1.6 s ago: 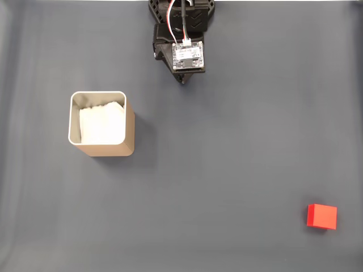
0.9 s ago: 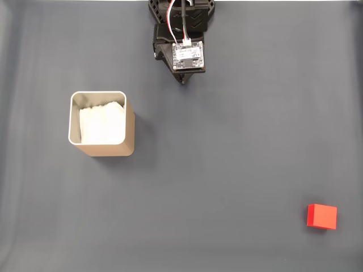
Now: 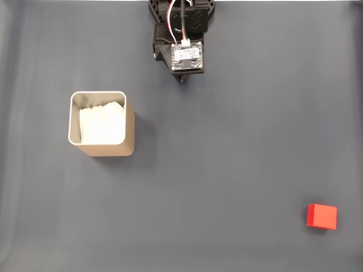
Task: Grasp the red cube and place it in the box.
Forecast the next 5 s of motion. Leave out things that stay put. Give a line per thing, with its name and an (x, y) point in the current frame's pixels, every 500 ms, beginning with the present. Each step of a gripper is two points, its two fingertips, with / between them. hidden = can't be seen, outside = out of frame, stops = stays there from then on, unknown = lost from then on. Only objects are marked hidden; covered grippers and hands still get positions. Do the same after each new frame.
black gripper: (180, 81)/(183, 82) (180, 90)/(184, 91) (180, 100)/(185, 101) (200, 113)/(206, 114) (233, 120)/(239, 120) (267, 127)/(273, 126) (278, 147)/(284, 146) (284, 168)/(291, 167) (291, 190)/(298, 187) (294, 202)/(304, 198) (294, 209)/(310, 202)

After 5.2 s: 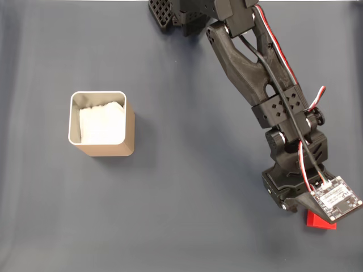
red cube: (322, 216) (322, 216) (325, 217) (339, 218) (346, 220) stops
black gripper: (294, 211)/(313, 204) (298, 216)/(322, 207) (305, 219)/(334, 206) (328, 211)/(355, 196) (341, 205)/(362, 188) (342, 202)/(358, 184) (307, 209)/(336, 196) (285, 221)/(320, 209) (299, 226)/(336, 207) (313, 231)/(349, 209) (322, 232)/(355, 209)

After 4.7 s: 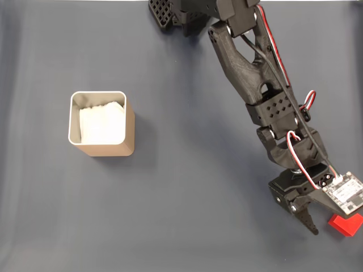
red cube: (346, 220) (346, 220) (346, 220) (346, 220) (346, 220) (346, 220) (346, 221) (345, 222) (343, 224) (349, 225) (339, 202)
black gripper: (316, 233)/(352, 211) (326, 231)/(357, 208) (335, 229)/(362, 205) (333, 232)/(361, 209) (326, 230)/(354, 207) (326, 230)/(353, 209) (328, 231)/(354, 210) (328, 231)/(351, 212) (329, 231)/(349, 213) (335, 232)/(356, 214) (322, 207)/(345, 190)

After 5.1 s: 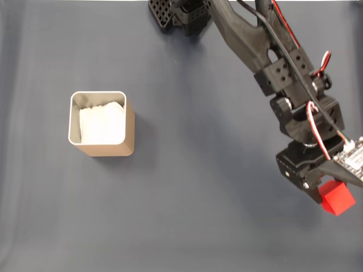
red cube: (337, 198) (309, 178) (282, 158) (248, 141) (191, 137) (152, 130) (117, 122) (93, 114) (86, 109) (92, 117) (100, 126)
black gripper: (319, 202)/(343, 185) (292, 181)/(318, 167) (265, 159)/(293, 149) (232, 141)/(262, 135) (179, 137)/(209, 137) (142, 128)/(170, 134) (108, 117)/(135, 129) (87, 104)/(111, 123) (81, 99)/(104, 119) (79, 100)/(107, 124) (79, 102)/(109, 128)

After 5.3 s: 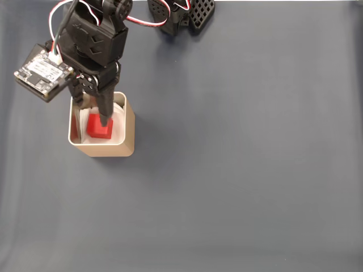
black gripper: (79, 103)/(104, 125) (99, 120)/(104, 122) (165, 134)/(171, 135) (173, 123)/(178, 124) (180, 112)/(185, 113) (185, 104)/(189, 105) (184, 100)/(188, 101) (185, 92)/(189, 93) (185, 85)/(188, 85) (188, 83)/(191, 84) (188, 83)/(191, 84)

